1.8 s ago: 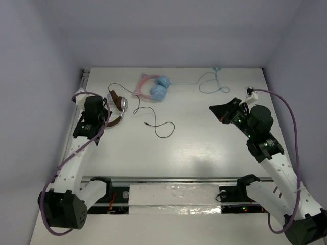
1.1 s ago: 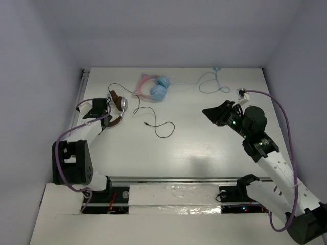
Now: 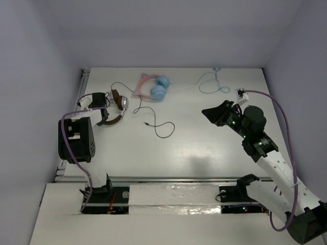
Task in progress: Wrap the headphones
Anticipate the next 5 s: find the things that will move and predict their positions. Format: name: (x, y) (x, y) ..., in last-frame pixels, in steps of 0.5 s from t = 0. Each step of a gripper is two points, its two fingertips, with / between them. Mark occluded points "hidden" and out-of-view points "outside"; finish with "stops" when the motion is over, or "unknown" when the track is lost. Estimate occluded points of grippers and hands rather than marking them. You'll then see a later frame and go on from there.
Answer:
brown and silver headphones: (114, 107) (115, 94) (149, 86) (175, 85) (180, 79) (184, 65) (172, 61) (164, 60) (157, 62) (156, 66) (164, 76)
robot's left gripper: (101, 121)/(101, 121) (97, 108)/(97, 108) (125, 86)/(125, 86) (150, 79)/(150, 79) (155, 72)/(155, 72) (159, 59)/(159, 59) (151, 51)/(151, 51) (145, 82)/(145, 82) (140, 76)/(140, 76) (143, 76)/(143, 76) (143, 84)/(143, 84)
robot's right gripper: (202, 110)/(205, 110) (198, 112)/(198, 112) (192, 111)/(193, 111) (193, 106)/(201, 103) (191, 107)/(197, 106) (185, 108)/(191, 106) (189, 113)/(189, 113) (183, 110)/(183, 110) (178, 134)/(178, 134) (172, 138)/(172, 138) (170, 146)/(170, 146)

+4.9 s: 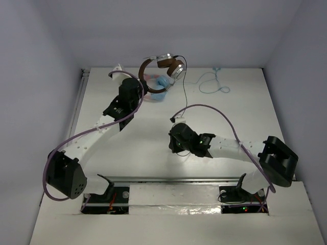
brown and silver headphones: (162, 72) (172, 92) (182, 113) (180, 120) (178, 126) (176, 133) (176, 125) (175, 110) (171, 94) (162, 88) (166, 105)
robot's left gripper: (144, 81)/(144, 81) (150, 98)/(150, 98) (158, 109)/(158, 109) (157, 112)/(157, 112) (162, 126)/(162, 126) (160, 120)/(160, 120) (161, 111)/(161, 111) (158, 98)/(158, 98) (153, 89)/(153, 89) (137, 85)/(137, 85) (141, 99)/(141, 99)
robot's right gripper: (171, 145)/(171, 145) (175, 140)/(175, 140) (177, 124)/(177, 124) (186, 119)/(186, 119) (195, 123)/(195, 123) (202, 122)/(202, 122) (193, 125)/(193, 125) (183, 126)/(183, 126) (174, 129)/(174, 129) (171, 136)/(171, 136) (171, 144)/(171, 144)

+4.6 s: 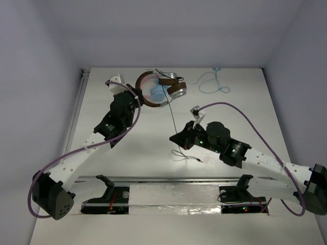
brown and silver headphones: (162, 89) (166, 108) (170, 125) (177, 138) (179, 145) (178, 147) (178, 146) (179, 145) (184, 131) (186, 119) (186, 110)
robot's left gripper: (138, 89)/(138, 89) (141, 103)/(141, 103) (146, 124)/(146, 124) (152, 136)/(152, 136) (157, 137)/(157, 137) (153, 134)/(153, 134) (161, 137)/(161, 137) (161, 131)/(161, 131) (164, 113)/(164, 113) (167, 99)/(167, 99) (163, 92)/(163, 92)
robot's right gripper: (170, 138)/(170, 138) (172, 144)/(172, 143) (176, 130)/(176, 130) (183, 133)/(183, 133) (188, 128)/(188, 128) (192, 125)/(193, 124) (196, 124)/(196, 124) (197, 117)/(199, 117) (184, 126)/(189, 124) (179, 130)/(185, 128) (180, 135)/(185, 134)

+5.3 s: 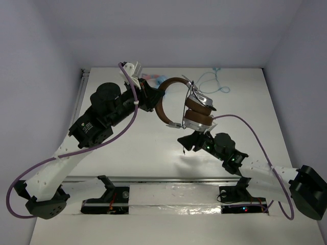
brown and silver headphones: (186, 104) (185, 100) (180, 91) (172, 90) (170, 110) (178, 138) (182, 149) (183, 151) (182, 149) (179, 142) (181, 132)
robot's left gripper: (163, 91)/(163, 91) (162, 89)/(162, 89) (152, 80)/(152, 80) (147, 89)/(147, 89) (146, 108)/(146, 108) (157, 133)/(157, 133) (159, 141)/(159, 141) (162, 141)/(162, 141) (165, 138)/(165, 138) (158, 124)/(158, 124) (163, 112)/(163, 112)
robot's right gripper: (179, 137)/(184, 136) (180, 137)/(184, 136) (180, 143)/(180, 143) (184, 149)/(184, 149) (187, 140)/(187, 140) (190, 131)/(190, 131) (195, 123)/(195, 123) (199, 118)/(200, 118) (196, 125)/(196, 125) (183, 129)/(183, 129) (179, 132)/(182, 130)

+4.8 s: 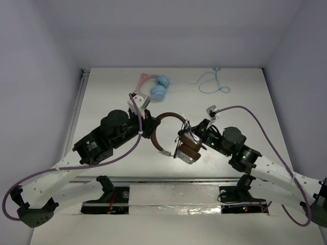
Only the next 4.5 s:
brown and silver headphones: (179, 138) (184, 124) (181, 114) (181, 112) (181, 111) (180, 112) (180, 113) (181, 119) (183, 133) (183, 136)
robot's left gripper: (159, 120)/(159, 120) (163, 108)/(163, 108) (157, 101)/(157, 101) (156, 106)/(156, 106) (156, 112)/(156, 112) (157, 116)/(157, 116) (160, 121)/(160, 121) (160, 125)/(160, 125) (165, 134)/(165, 134) (165, 134)/(165, 134)
robot's right gripper: (179, 131)/(180, 130) (184, 127)/(184, 127) (179, 135)/(179, 135) (182, 133)/(182, 133) (186, 126)/(186, 126) (186, 124)/(186, 124) (190, 125)/(190, 125) (189, 126)/(188, 129) (189, 132)/(191, 142) (187, 125)/(190, 131)

